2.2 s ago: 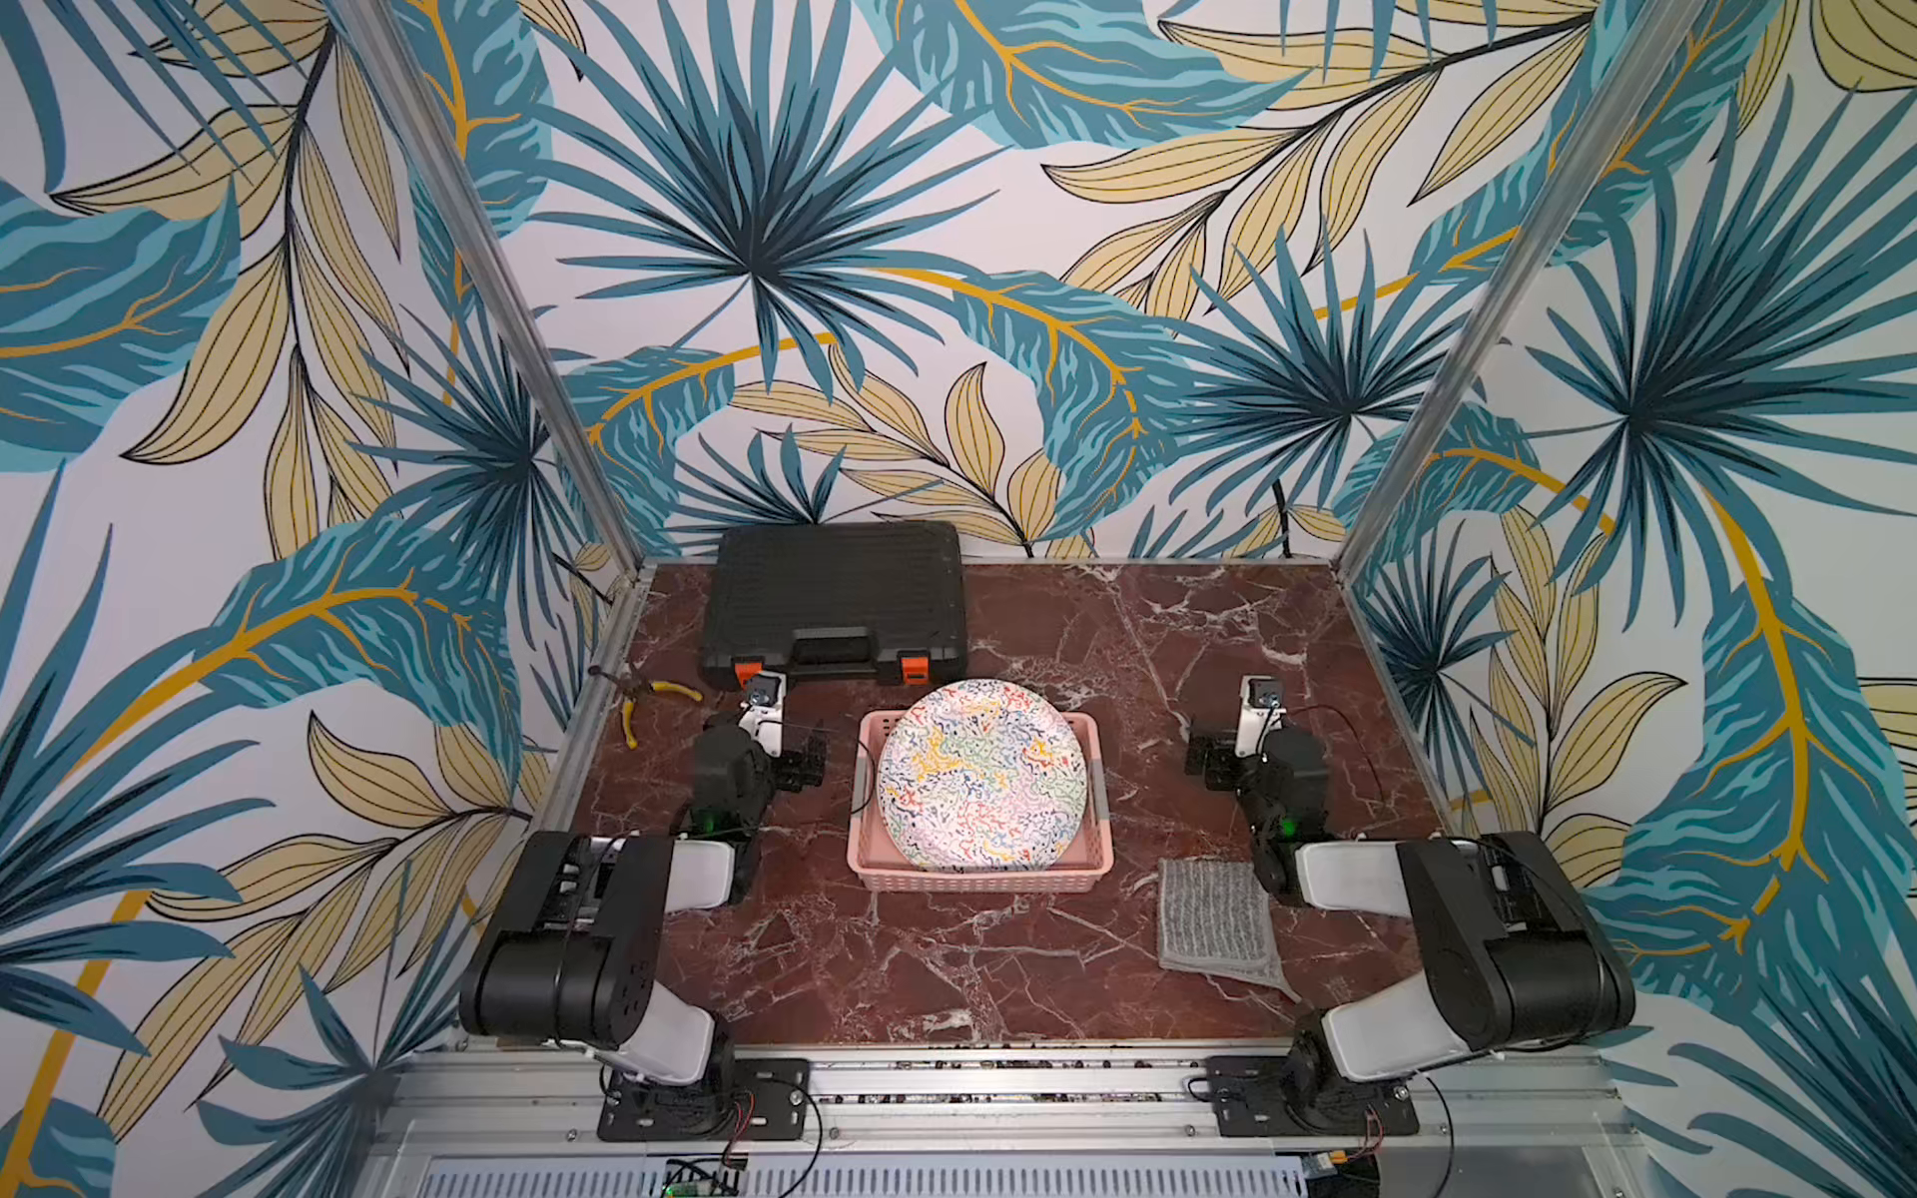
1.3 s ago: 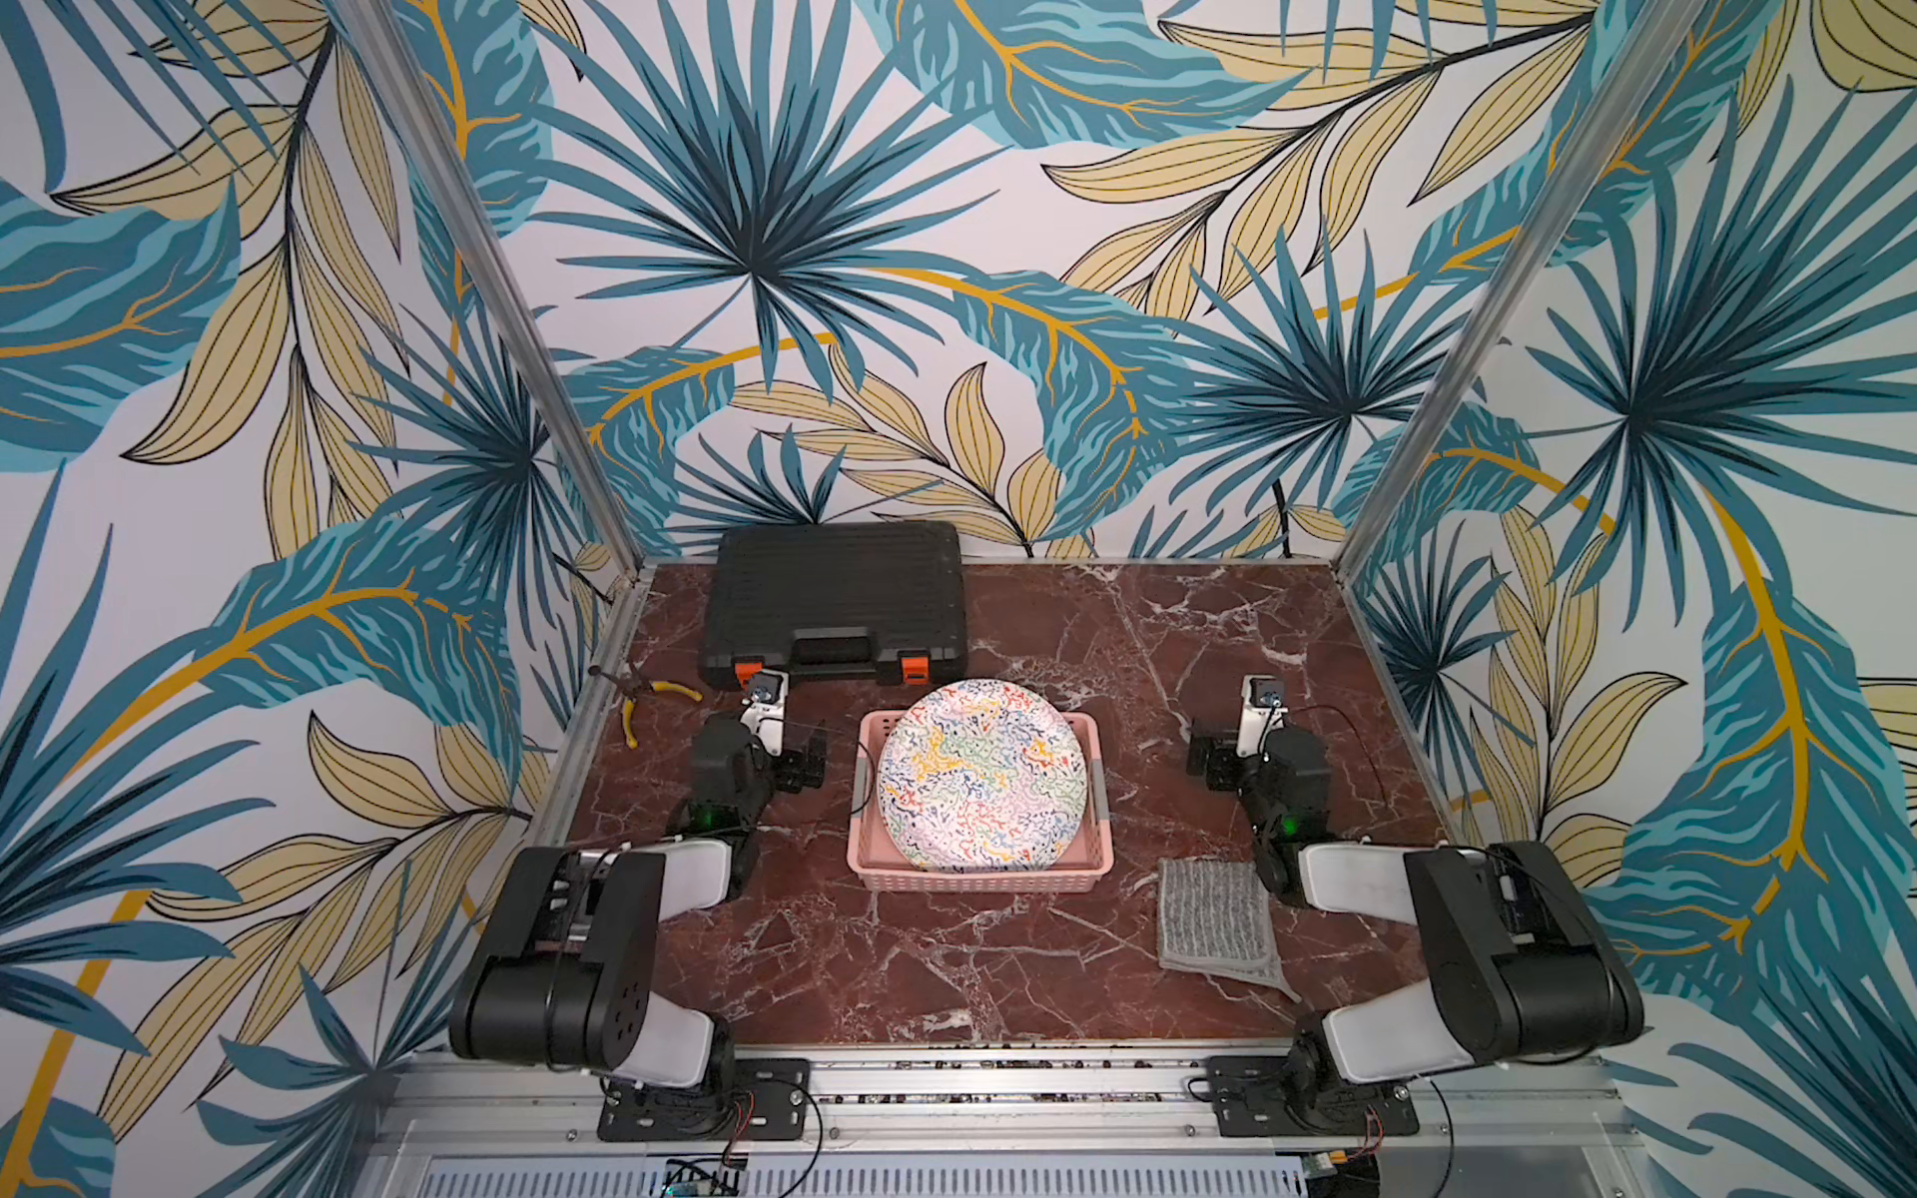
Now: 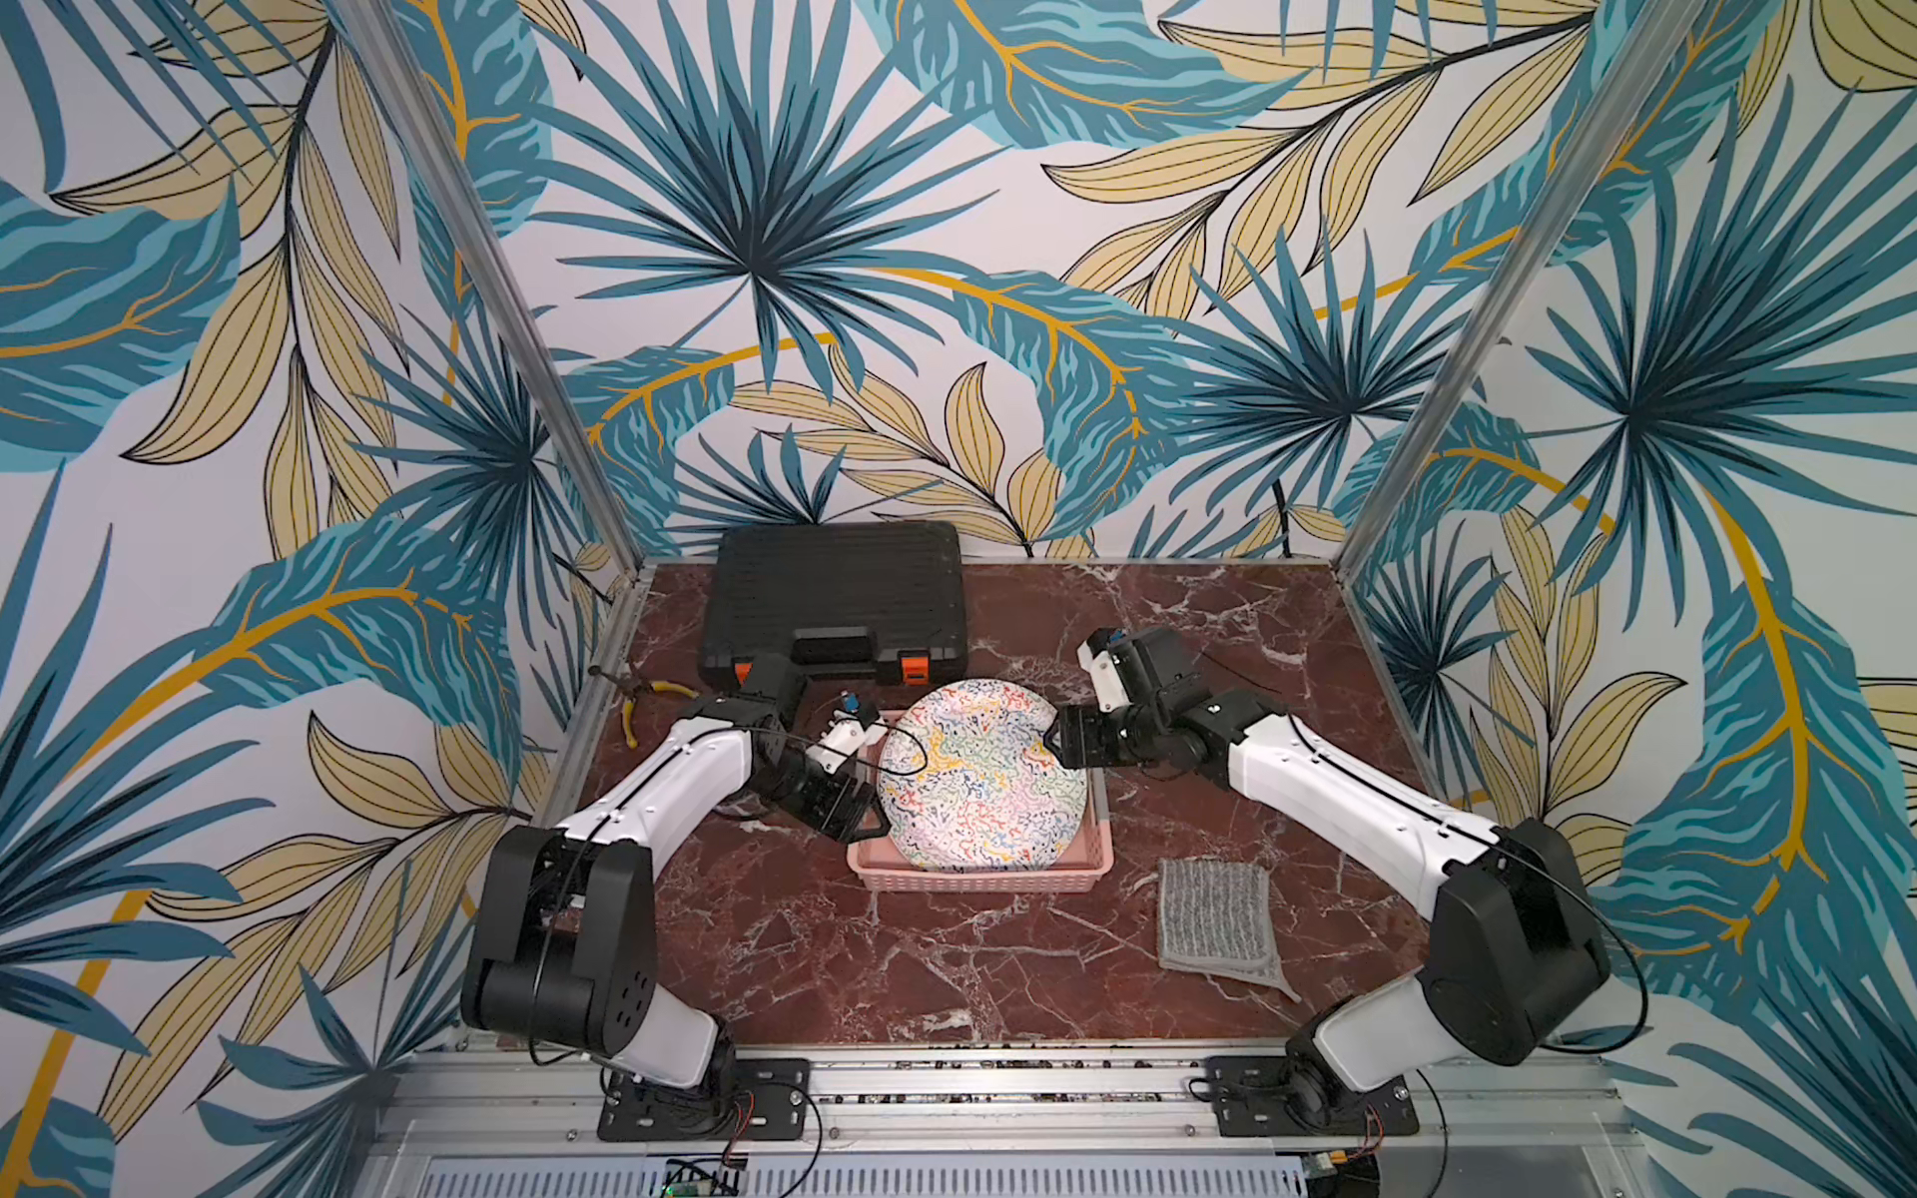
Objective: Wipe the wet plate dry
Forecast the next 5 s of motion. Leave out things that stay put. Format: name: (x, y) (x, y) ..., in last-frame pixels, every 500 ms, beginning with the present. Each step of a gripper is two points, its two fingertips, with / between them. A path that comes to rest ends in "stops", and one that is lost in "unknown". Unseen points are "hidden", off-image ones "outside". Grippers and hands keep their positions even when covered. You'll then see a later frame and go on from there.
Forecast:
multicolored speckled plate: (982, 776) (982, 776) (982, 776) (982, 776) (981, 776) (970, 778) (955, 785) (946, 794) (940, 799) (957, 771) (976, 741)
pink plastic basket: (979, 800) (979, 800) (979, 800) (979, 800) (979, 800) (973, 804) (960, 812) (948, 819) stops
robot's left gripper: (847, 810)/(887, 831) (847, 815)/(887, 834) (849, 816)/(888, 833) (849, 817)/(888, 833) (849, 817)/(888, 834) (849, 817)/(888, 834) (845, 819)/(884, 835) (834, 822)/(875, 838) (826, 820)/(867, 836) (822, 761)/(877, 788) (845, 723)/(895, 744)
robot's right gripper: (1045, 738)/(1090, 736) (1043, 743)/(1083, 739) (1038, 748)/(1063, 744) (1045, 742)/(1079, 736) (1043, 742)/(1075, 735) (1042, 748)/(1058, 745) (1035, 748)/(1046, 747) (1024, 751)/(1028, 751) (1008, 761)/(1010, 760) (1047, 721)/(1049, 721) (1086, 703)/(1087, 703)

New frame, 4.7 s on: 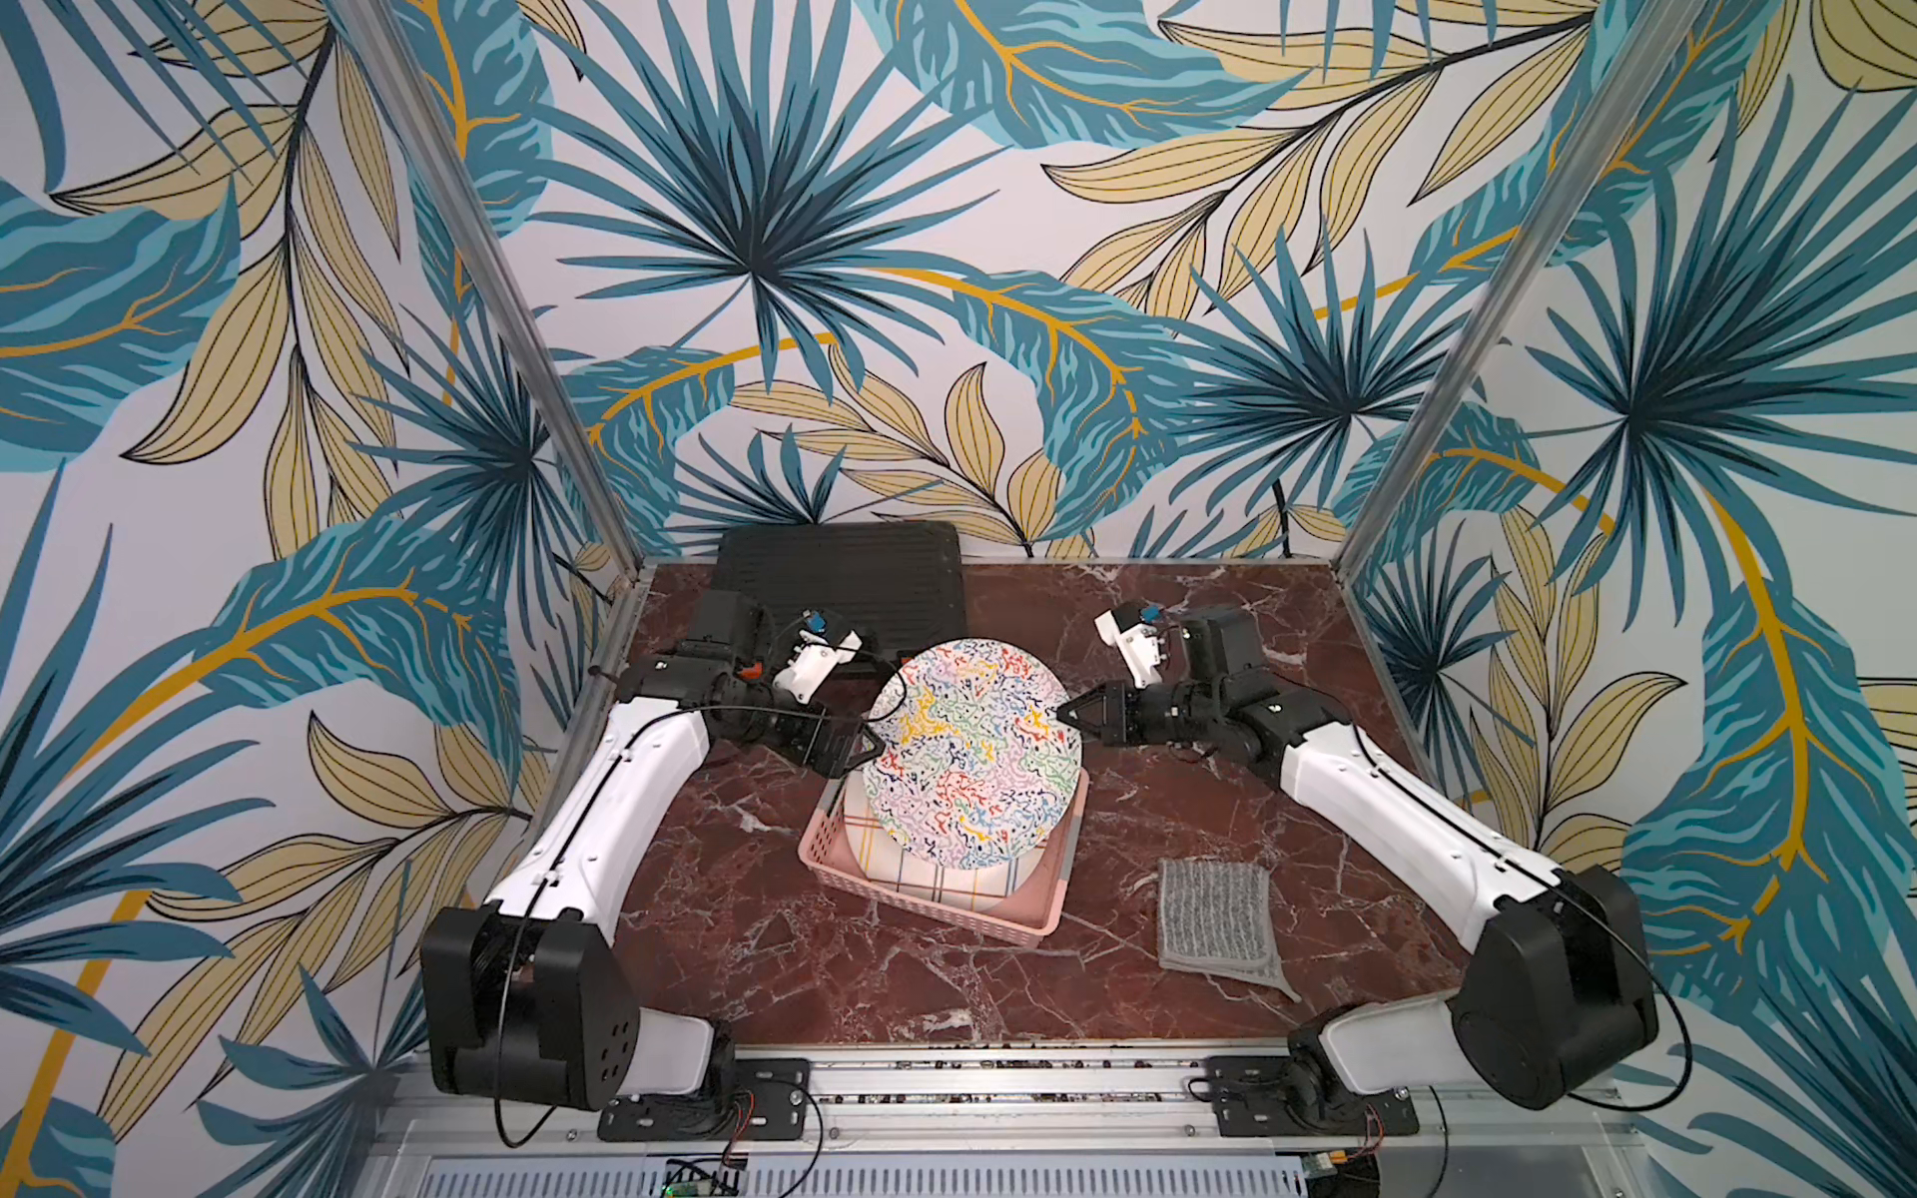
gray dishcloth: (1219, 922) (1219, 922) (1219, 922) (1219, 922) (1219, 922) (1201, 904) (1159, 728) (926, 620) (1006, 666) (888, 679) (995, 707)
robot's left gripper: (826, 721)/(880, 750) (868, 722)/(904, 736) (899, 718)/(903, 719) stops
robot's right gripper: (1060, 712)/(1061, 712) (1083, 700)/(1084, 700) (1076, 695)/(1076, 695) (1116, 711)/(1154, 723) (1178, 869)/(1232, 894) (1178, 884)/(1179, 885) (1155, 726)/(1157, 726) (926, 626)/(929, 626) (1023, 649)/(1026, 649) (874, 677)/(876, 676) (1000, 693)/(1003, 693)

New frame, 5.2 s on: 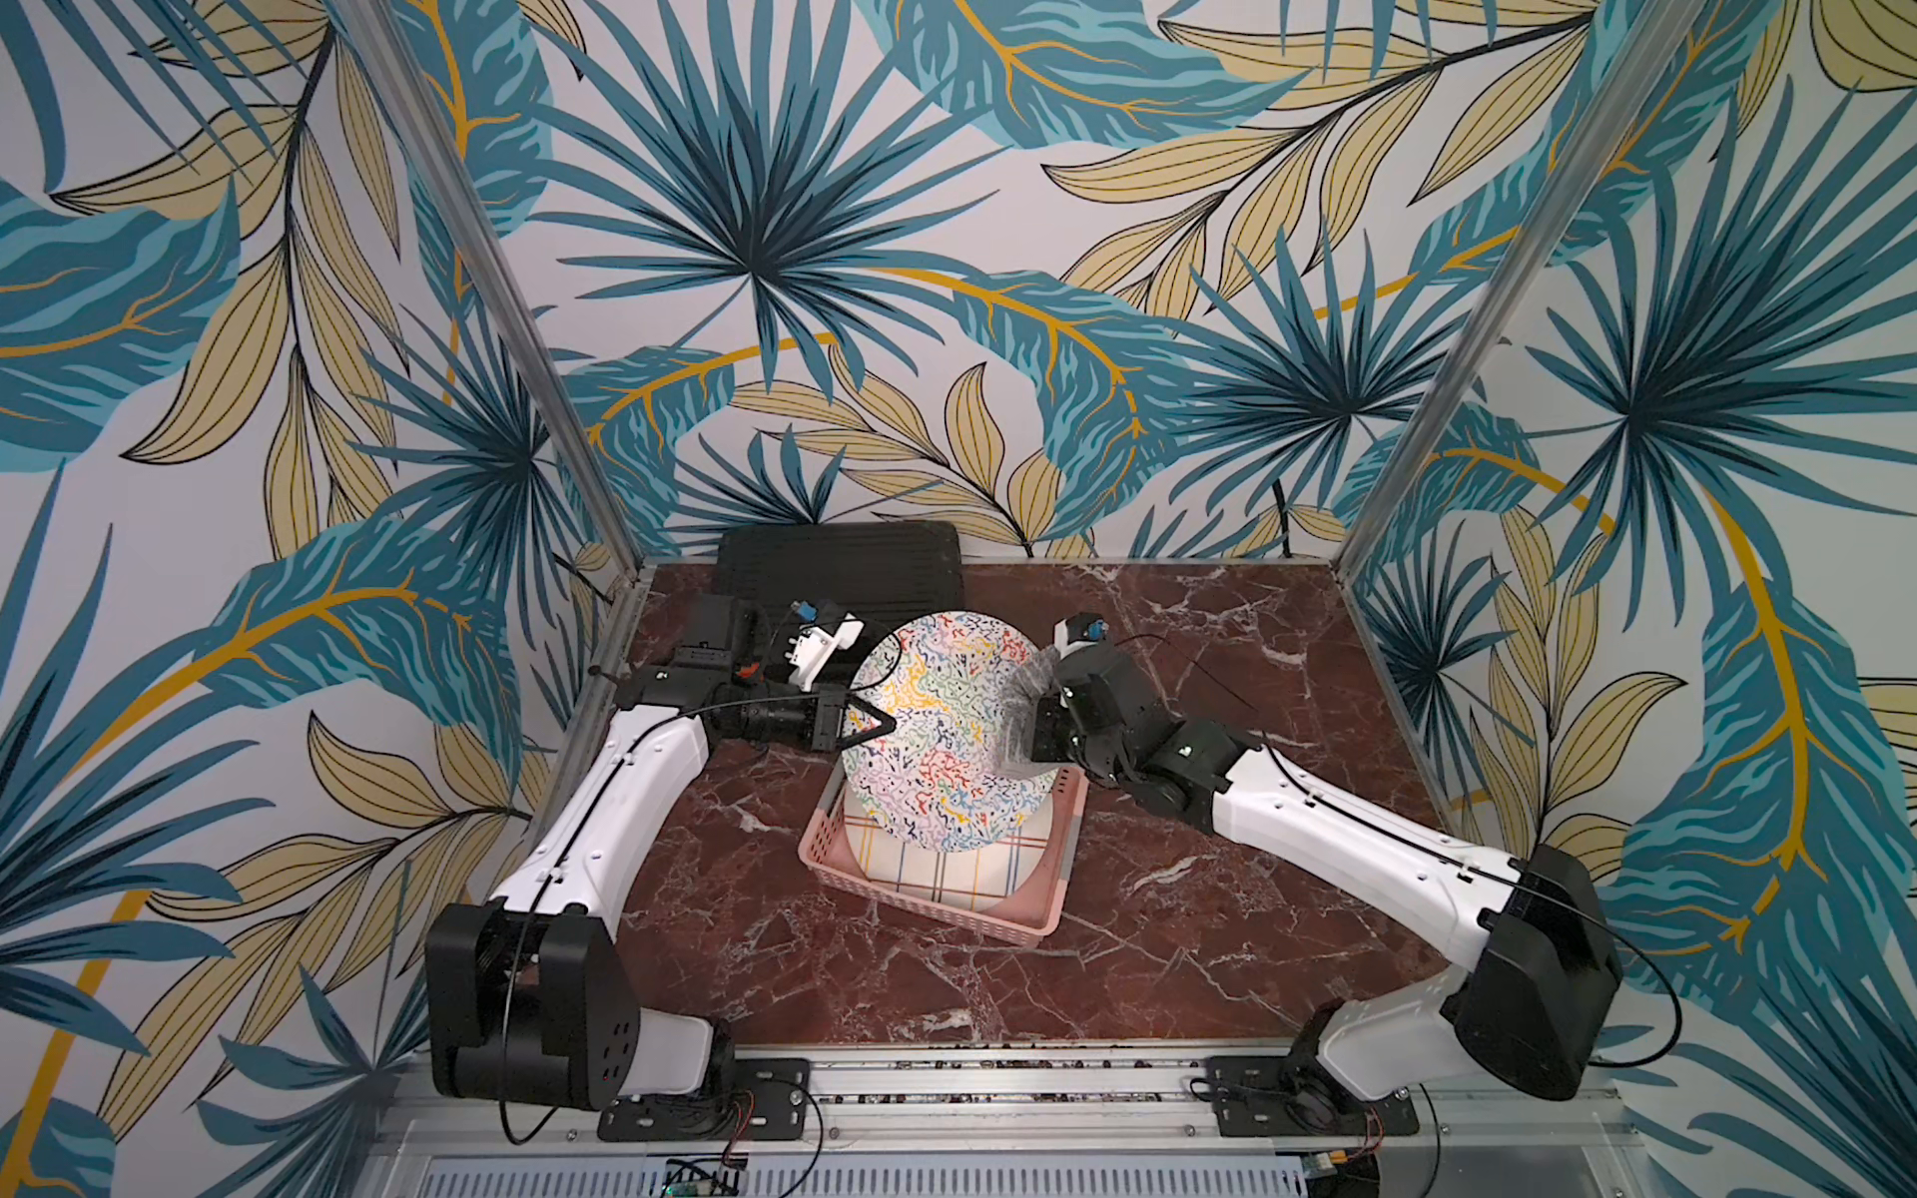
multicolored speckled plate: (953, 731) (953, 725) (951, 718) (946, 716) (944, 714) (950, 717) (974, 741) (999, 761) (1006, 759) stops
gray dishcloth: (1030, 716) (890, 779) (916, 784) (957, 795) (931, 795) (1057, 737) (1113, 637) (1007, 584) (940, 649) (975, 670) (1035, 652)
robot's left gripper: (891, 724)/(894, 724) (890, 717)/(893, 718) (889, 715)/(892, 716) (887, 712)/(889, 713) (884, 709)/(887, 710) (884, 708)/(887, 709) (907, 731)/(910, 734) (946, 744)/(947, 749) (952, 729)/(953, 734) stops
robot's right gripper: (1030, 706)/(1033, 706) (901, 763)/(904, 762) (903, 777)/(906, 776) (982, 780)/(985, 779) (889, 796)/(892, 795) (1046, 719)/(1048, 719) (1139, 608)/(1142, 609) (978, 585)/(980, 586) (928, 652)/(930, 653) (974, 657)/(976, 658) (1036, 647)/(1038, 649)

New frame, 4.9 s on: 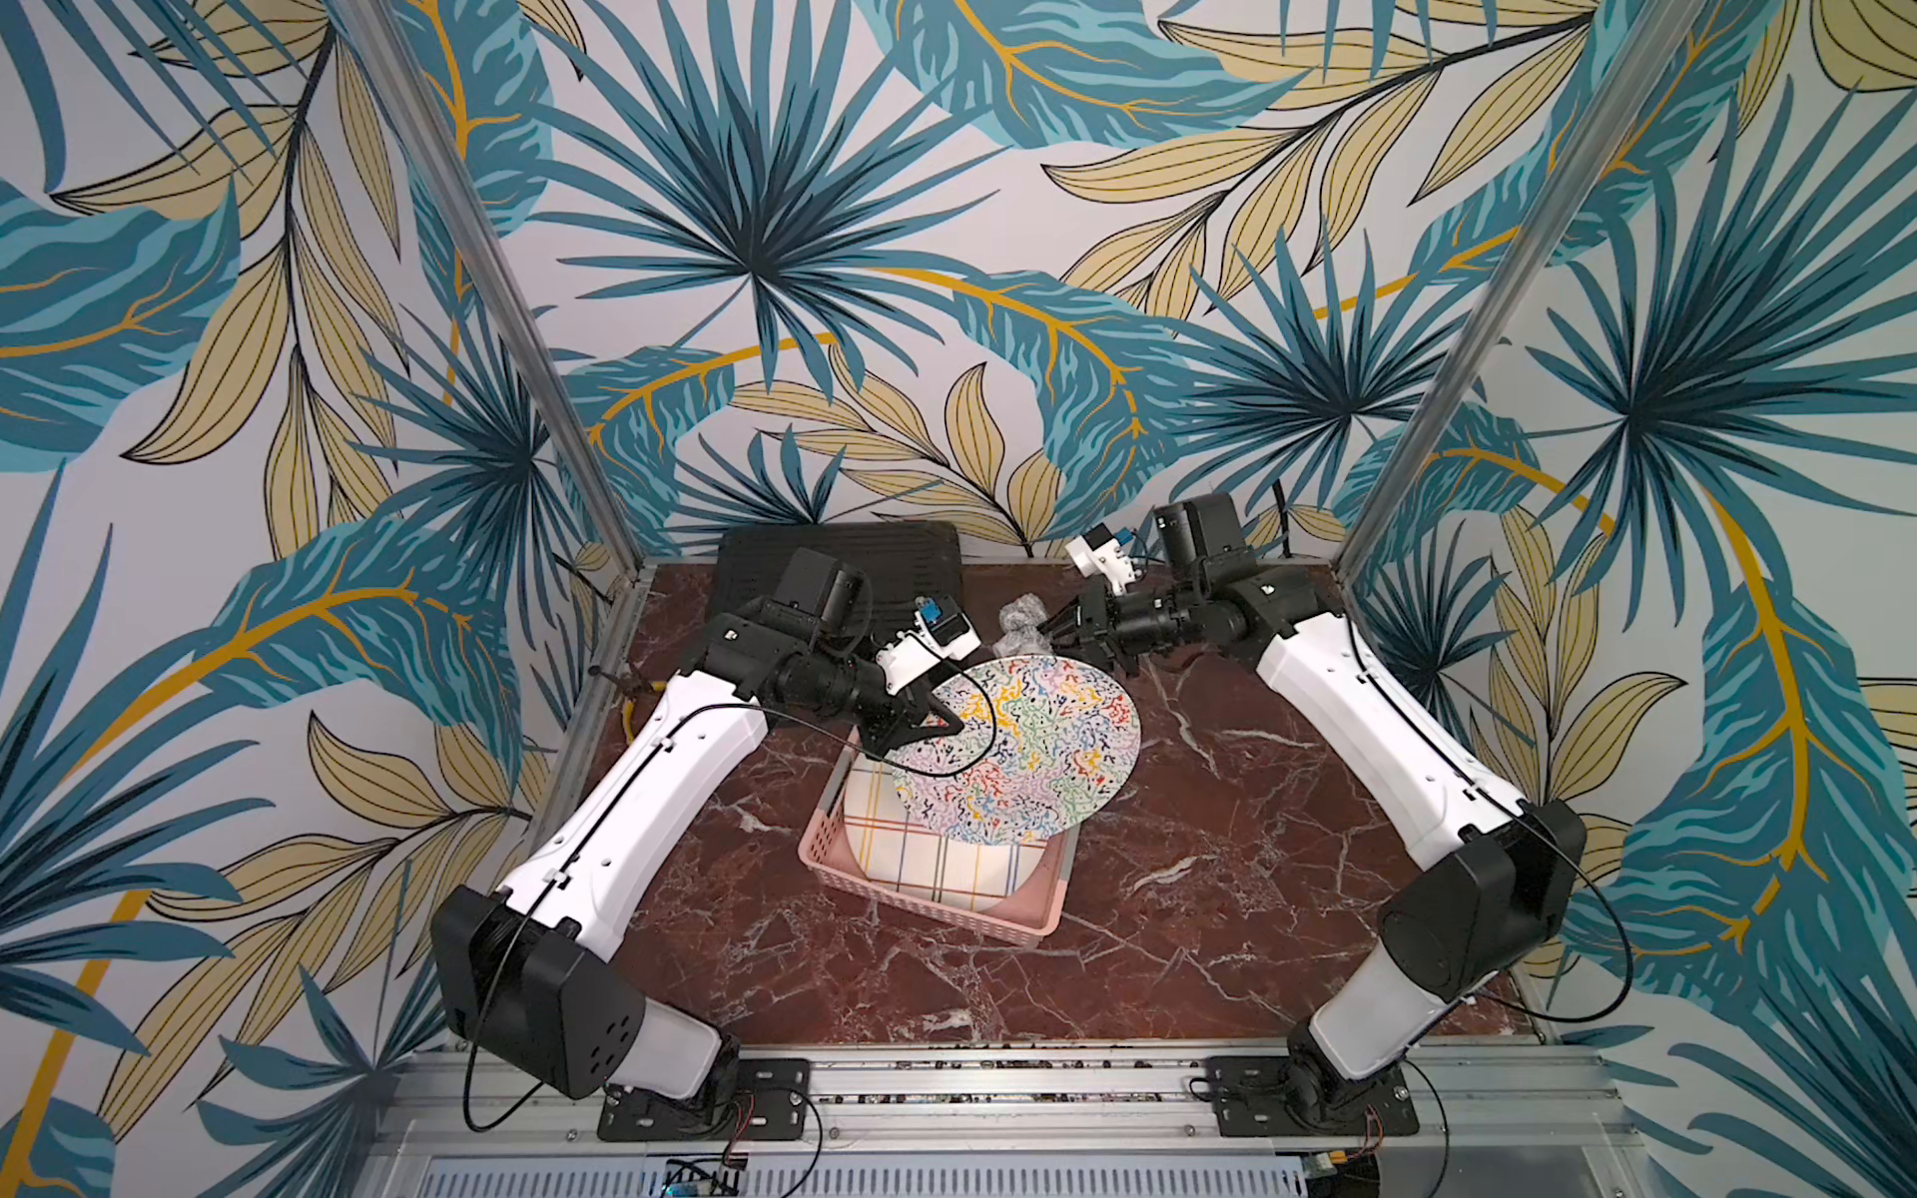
multicolored speckled plate: (1012, 752) (991, 722) (980, 691) (977, 666) (982, 629) (985, 615) (974, 600) stops
gray dishcloth: (1027, 653) (1063, 647) (1063, 655) (1063, 667) (1063, 685) (1047, 708) (1020, 729) (976, 750) (940, 746) (908, 728) (866, 694)
robot's left gripper: (955, 720)/(957, 724) (930, 695)/(933, 699) (913, 666)/(916, 668) (908, 644)/(911, 646) (908, 615)/(911, 616) (913, 607)/(915, 607) (906, 596)/(908, 595) stops
robot's right gripper: (1024, 649)/(1025, 651) (1061, 640)/(1062, 641) (1073, 644)/(1074, 645) (1080, 648)/(1081, 650) (1075, 666)/(1076, 667) (1060, 691)/(1061, 692) (1027, 715)/(1028, 716) (974, 732)/(977, 732) (939, 722)/(942, 721) (908, 705)/(910, 704) (870, 673)/(873, 673)

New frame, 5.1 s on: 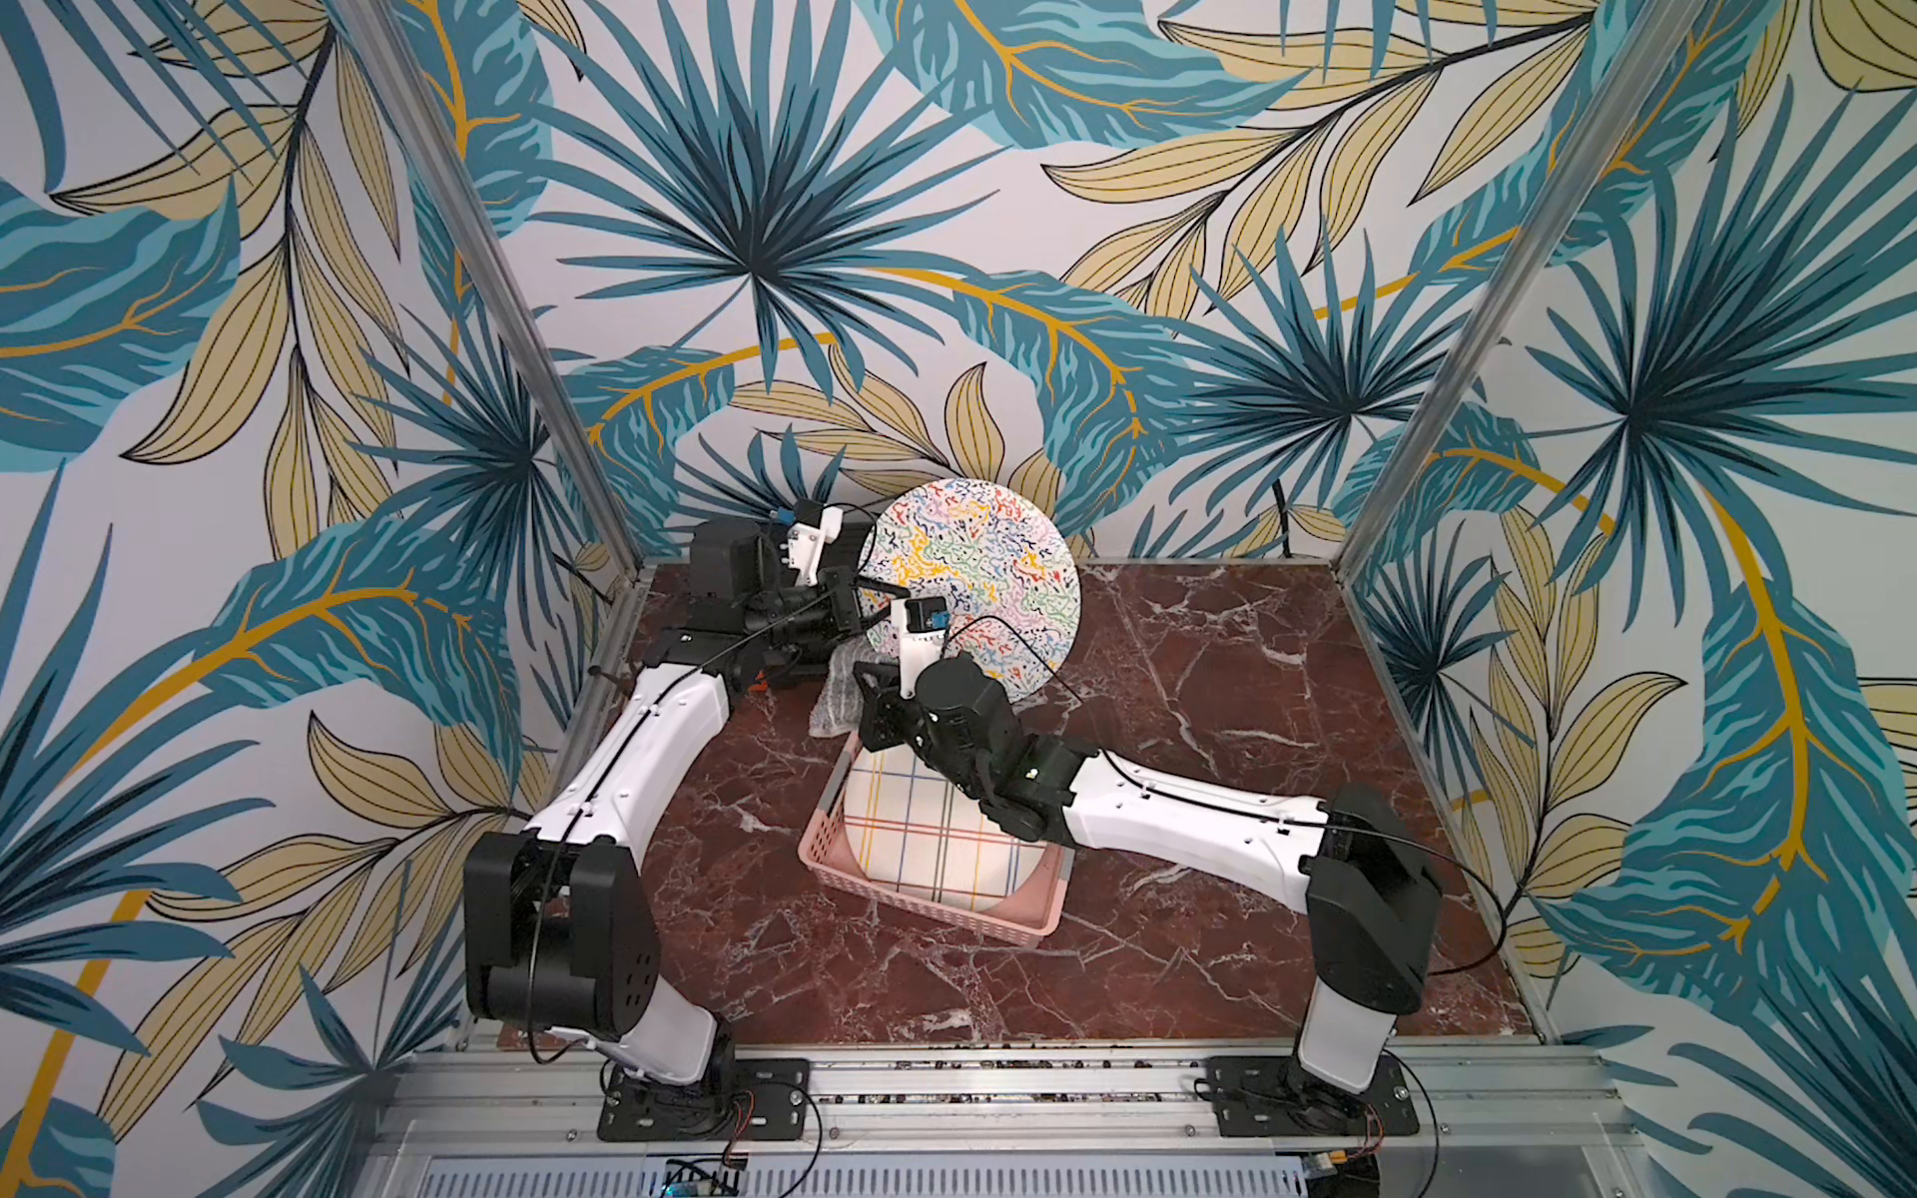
multicolored speckled plate: (970, 596) (973, 607) (968, 618) (968, 620) (980, 629) (1010, 654) (1047, 673) (1111, 649) (1209, 660) (1200, 667) (1189, 671)
gray dishcloth: (857, 686) (908, 676) (1063, 742) (1187, 905) (1192, 919) stops
robot's left gripper: (903, 596)/(905, 595) (914, 606)/(917, 605) (903, 617)/(906, 616) (902, 617)/(905, 616) (906, 620)/(908, 619) (942, 643)/(944, 643) (960, 663)/(961, 664) (904, 617)/(945, 634) (869, 622)/(924, 641) stops
robot's right gripper: (861, 663)/(864, 662) (875, 667)/(878, 666) (1098, 733)/(1101, 733) (1173, 884)/(1191, 891) (1128, 811)/(1193, 827) (1118, 717)/(1149, 730) (1117, 694)/(1119, 694) (1191, 657)/(1192, 658) (1255, 681)/(1256, 684) (1243, 672)/(1243, 675) (1232, 692)/(1241, 723)

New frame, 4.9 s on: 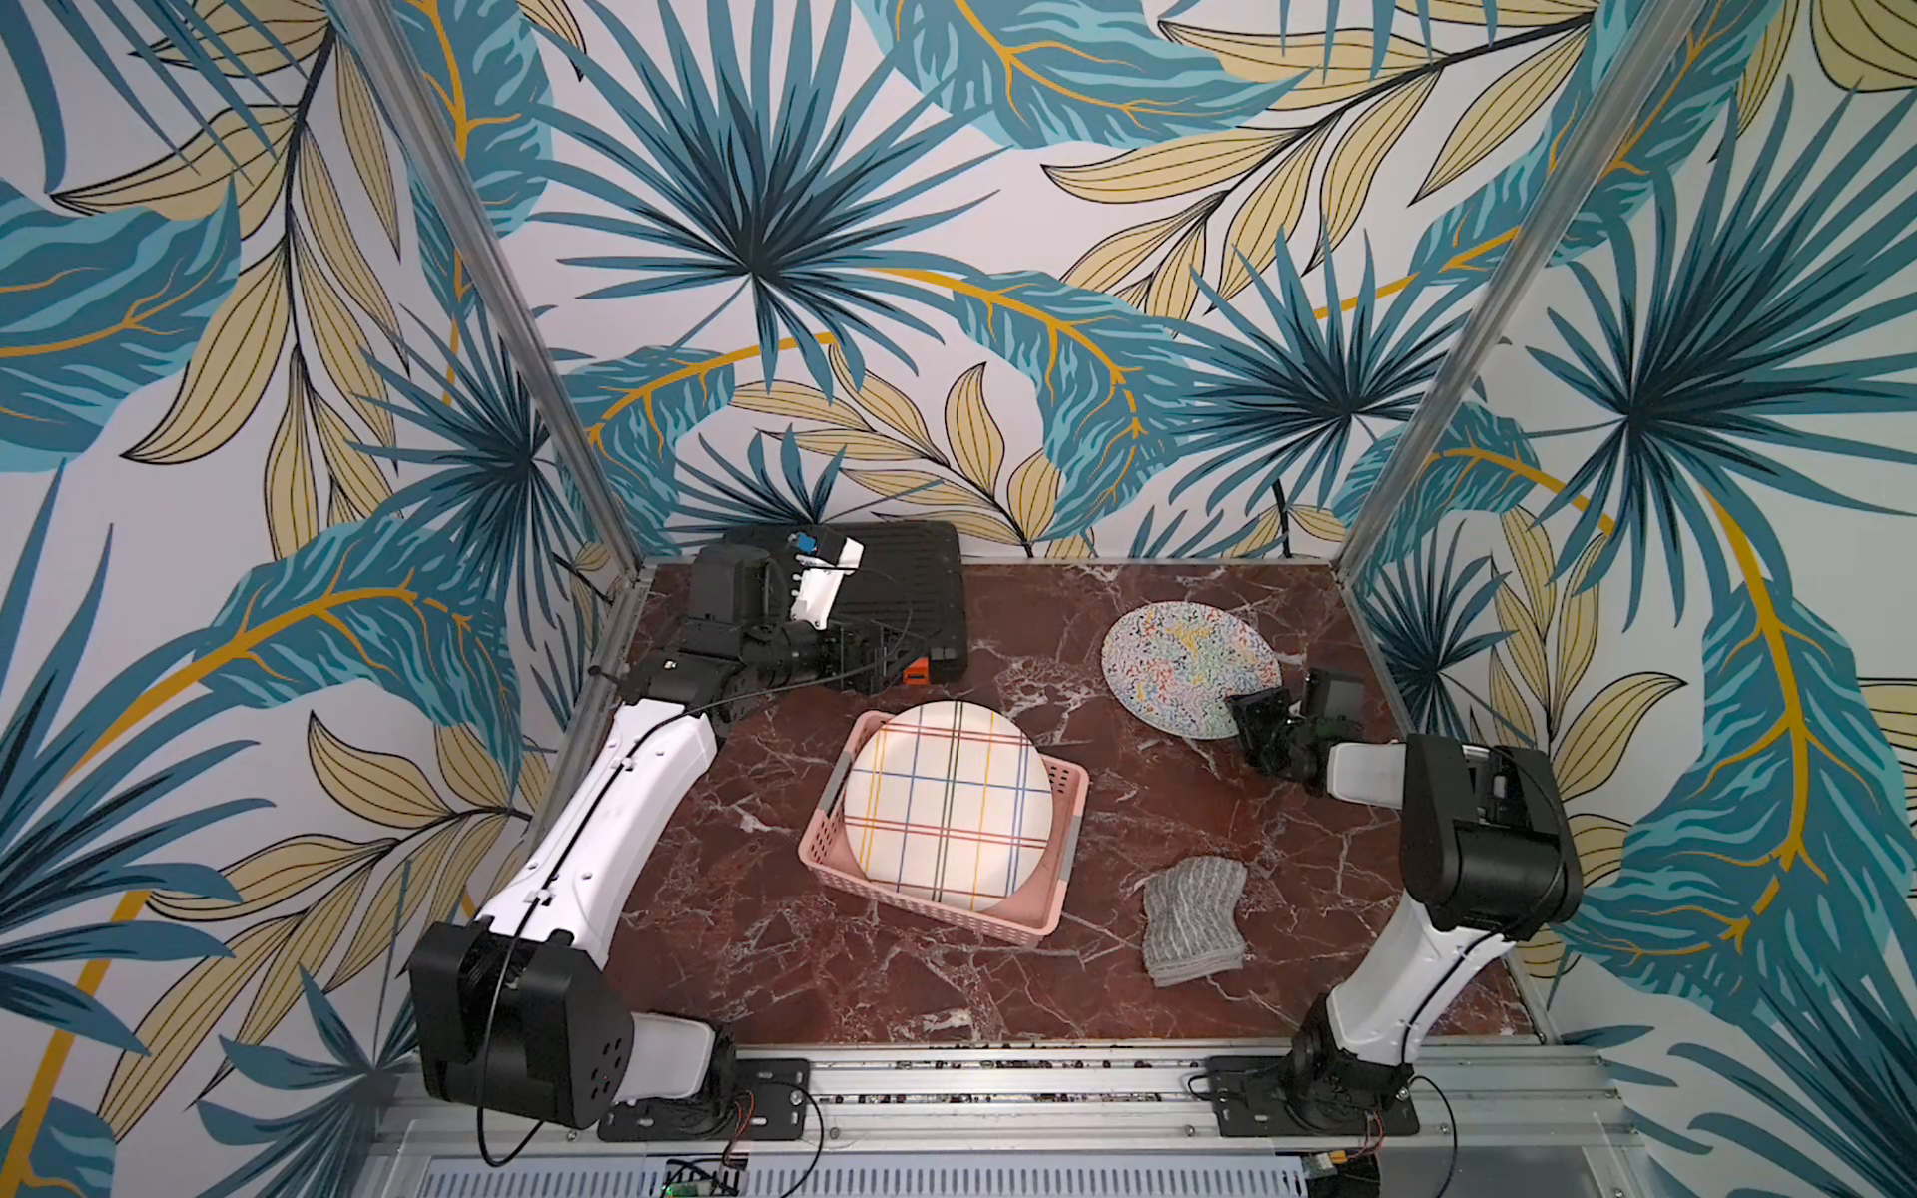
white plaid plate: (947, 806) (947, 806) (947, 806) (946, 806) (940, 801) (942, 770) (1006, 727) (1014, 706) (1008, 699) stops
robot's left gripper: (867, 629)/(923, 645) (866, 629)/(922, 644) (866, 632)/(921, 650) (866, 631)/(921, 652) (866, 635)/(922, 654) (866, 634)/(921, 654) (869, 636)/(923, 655) (914, 657)/(951, 676) (939, 671)/(945, 674) stops
robot's right gripper: (1232, 698)/(1237, 721) (1244, 703)/(1270, 758) (1049, 752)/(1093, 763) (1005, 785)/(1054, 782) (990, 780)/(1017, 777) (1016, 748)/(1017, 748) (1110, 718)/(1111, 718) (1112, 708)/(1113, 708) (1109, 701)/(1110, 701) (1143, 734)/(1178, 747) (1166, 885)/(1216, 903)

